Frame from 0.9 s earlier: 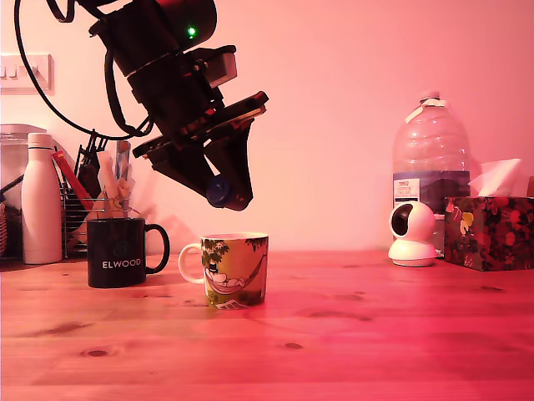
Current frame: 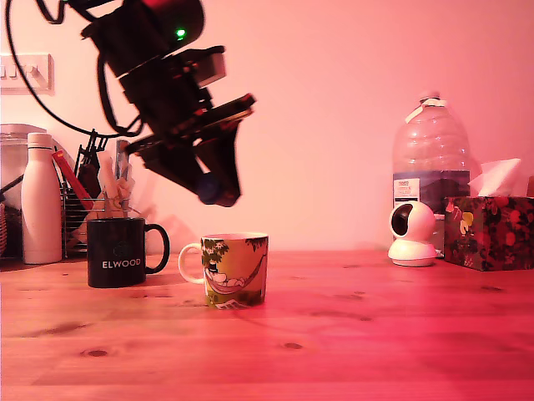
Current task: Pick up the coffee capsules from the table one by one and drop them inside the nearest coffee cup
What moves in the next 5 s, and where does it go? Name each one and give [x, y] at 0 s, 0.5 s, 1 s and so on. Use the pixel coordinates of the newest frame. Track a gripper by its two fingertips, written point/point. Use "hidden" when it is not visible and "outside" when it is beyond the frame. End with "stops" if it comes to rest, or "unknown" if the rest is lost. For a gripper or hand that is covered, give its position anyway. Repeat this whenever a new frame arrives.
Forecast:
blue coffee capsule: [214, 190] [207, 175] [219, 165] [221, 187] [223, 202] [224, 200] [224, 198] [225, 198] [225, 198] hidden hidden
gripper: [216, 202]/[237, 197] [213, 188]/[232, 182] [225, 179]/[243, 173] [229, 206]/[247, 202] [228, 216]/[246, 214] [228, 214]/[246, 212] [229, 211]/[248, 209] [229, 211]/[248, 209] [232, 209]/[251, 206] [225, 206]/[268, 200] [239, 185]/[257, 181]

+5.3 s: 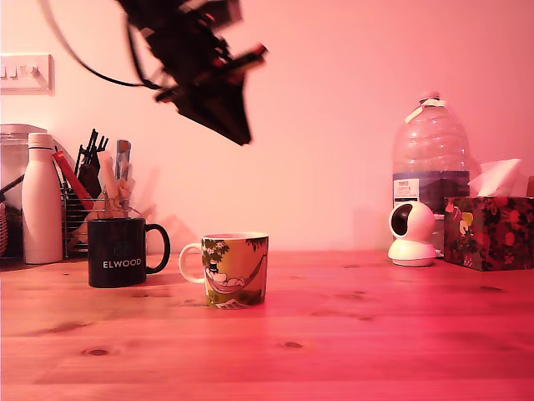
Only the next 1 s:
gripper: [246, 142]/[249, 141] [161, 157]/[162, 157] [112, 132]/[112, 132]

